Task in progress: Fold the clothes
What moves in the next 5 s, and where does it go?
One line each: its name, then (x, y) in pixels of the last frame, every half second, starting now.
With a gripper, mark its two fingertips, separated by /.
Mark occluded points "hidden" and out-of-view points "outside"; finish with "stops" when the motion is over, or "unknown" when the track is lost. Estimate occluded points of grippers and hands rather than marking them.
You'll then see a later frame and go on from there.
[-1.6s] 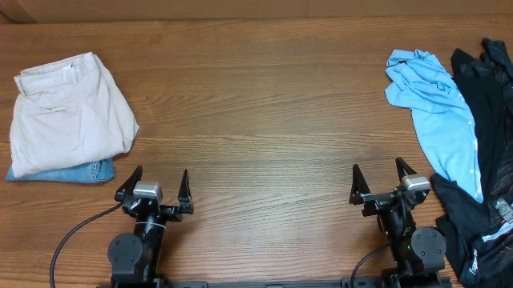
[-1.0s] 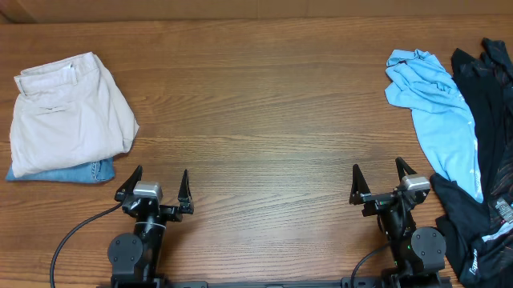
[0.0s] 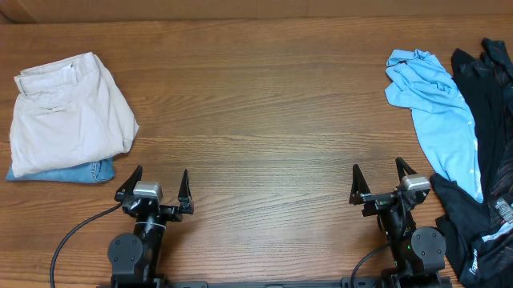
black printed cycling jersey: (492, 189) (492, 189) (492, 189) (492, 189) (492, 189) (492, 189) (492, 189) (492, 189) (492, 189) (472, 156) (439, 131)
robot's left gripper: (142, 167)/(185, 170) (142, 167)/(185, 170) (142, 167)/(185, 170) (142, 167)/(185, 170) (143, 174)/(184, 175) (131, 164)/(176, 162) (132, 160)/(176, 156) (132, 161)/(176, 156) (132, 161)/(176, 156) (132, 158)/(176, 153) (132, 155)/(176, 151)
robot's right gripper: (356, 166)/(397, 159) (356, 166)/(397, 159) (356, 166)/(397, 159) (356, 165)/(398, 159) (367, 164)/(407, 166) (377, 149)/(420, 156) (372, 125)/(414, 135) (437, 155)/(464, 186) (437, 182)/(444, 191) (436, 154)/(436, 154) (284, 109)/(287, 108)

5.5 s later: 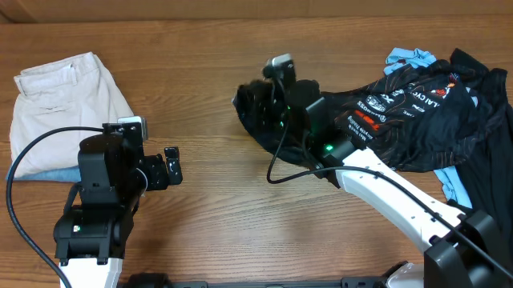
black printed cycling jersey: (385, 118) (385, 119) (385, 120) (385, 120) (356, 111) (301, 97) (277, 97) (279, 103) (280, 108) (281, 117) (281, 118)
robot's left gripper: (132, 155)/(176, 150) (149, 137)/(189, 133) (230, 140)/(260, 136) (259, 131)/(276, 126) (250, 108)/(250, 108) (170, 101)/(193, 82) (266, 118)/(293, 117) (277, 120)/(303, 120) (274, 147)/(274, 147) (220, 141)/(258, 140) (256, 146)/(281, 146)
robot's right gripper: (249, 85)/(255, 83) (302, 88)/(342, 87) (320, 97)/(362, 98) (326, 100)/(369, 100) (327, 103)/(371, 104) (328, 103)/(371, 105) (328, 110)/(371, 111) (343, 114)/(385, 124) (356, 113)/(397, 128) stops

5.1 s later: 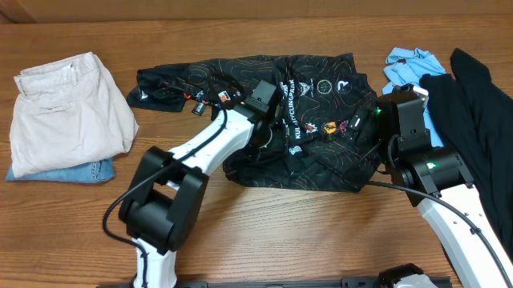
black printed cycling jersey: (281, 118) (281, 118) (279, 118) (276, 118) (276, 118) (276, 118) (270, 110) (260, 96) (245, 98) (259, 125) (261, 102)
robot's left gripper: (262, 149)/(285, 148) (283, 155)/(283, 155) (243, 132)/(243, 132) (214, 142)/(214, 142) (213, 142)/(214, 142) (213, 142)/(214, 142) (213, 142)/(214, 142) (177, 113)/(177, 113) (82, 81)/(82, 81) (41, 119)/(42, 119) outside
robot's right gripper: (357, 116)/(398, 132) (357, 117)/(398, 132) (346, 144)/(385, 157) (344, 174)/(367, 180) (343, 171)/(365, 177) (344, 176)/(361, 181) (351, 177)/(356, 178) (367, 133)/(368, 134) (452, 88)/(453, 88) outside (427, 12)/(428, 12)

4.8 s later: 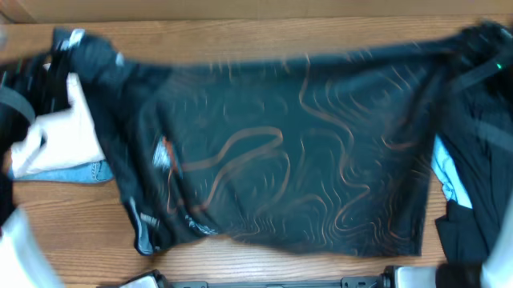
black printed cycling jersey: (269, 144) (248, 40) (281, 46) (273, 89) (271, 101) (269, 114) (269, 111) (269, 105) stops
robot's left gripper: (63, 50)/(64, 49) outside (147, 66)/(147, 66) (168, 140)/(168, 140) (163, 180)/(164, 180) (166, 206)/(166, 206) (164, 179)/(164, 178) (169, 129)/(169, 128) (174, 116)/(174, 115) (166, 116)/(168, 115) (166, 120)/(167, 120)
robot's right gripper: (462, 34)/(463, 35) outside (442, 77)/(442, 77) (424, 141)/(425, 141) (419, 173)/(419, 173) (423, 177)/(424, 177) (425, 164)/(425, 165) (414, 152)/(414, 152) (410, 128)/(410, 128) (404, 129)/(404, 129) (404, 123)/(404, 123)

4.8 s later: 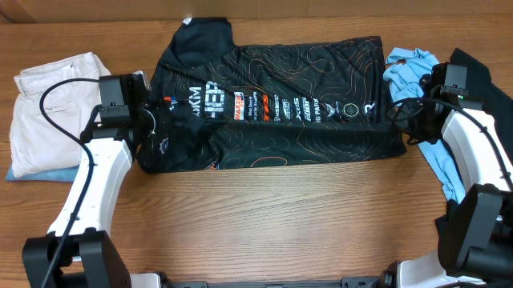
robot's left gripper: (163, 114)/(165, 114) (164, 122)/(164, 122) (149, 132)/(177, 120) (156, 157)/(171, 151) (154, 152)/(167, 146) (165, 153)/(168, 152) (165, 143)/(165, 143) (149, 137)/(157, 134) (148, 141)/(156, 138) (149, 164)/(166, 158) (149, 164)/(169, 157)
robot's right gripper: (404, 126)/(404, 126) (398, 107)/(398, 107) (381, 110)/(401, 116) (379, 122)/(400, 128) (379, 127)/(399, 133) (379, 127)/(399, 133) (379, 127)/(399, 133) (379, 127)/(399, 133) (379, 128)/(399, 135) (379, 136)/(402, 144) (379, 133)/(402, 142)

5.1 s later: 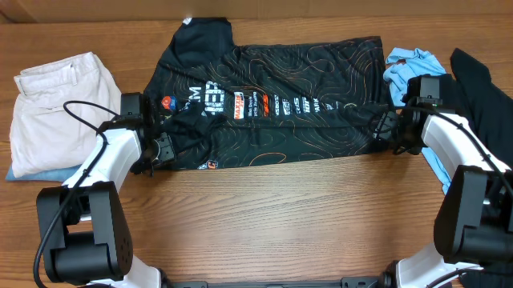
black printed cycling jersey: (267, 102) (267, 102) (267, 102) (268, 105) (270, 110) (268, 122) (265, 135) stops
robot's left gripper: (149, 164)/(169, 157) (150, 164)/(171, 157) (150, 165)/(172, 156) (152, 179)/(173, 172) (149, 168)/(170, 160) (154, 188)/(154, 188) (147, 209)/(147, 209) (141, 211)/(151, 207) (133, 199)/(164, 186) (150, 170)/(181, 153) (151, 169)/(183, 152)
robot's right gripper: (380, 134)/(402, 143) (381, 137)/(402, 147) (387, 145)/(395, 149) (391, 161)/(391, 161) (395, 164)/(395, 164) (395, 168)/(395, 168) (396, 191)/(396, 191) (395, 184)/(401, 187) (396, 160)/(405, 165) (388, 162)/(397, 167) (391, 159)/(391, 159)

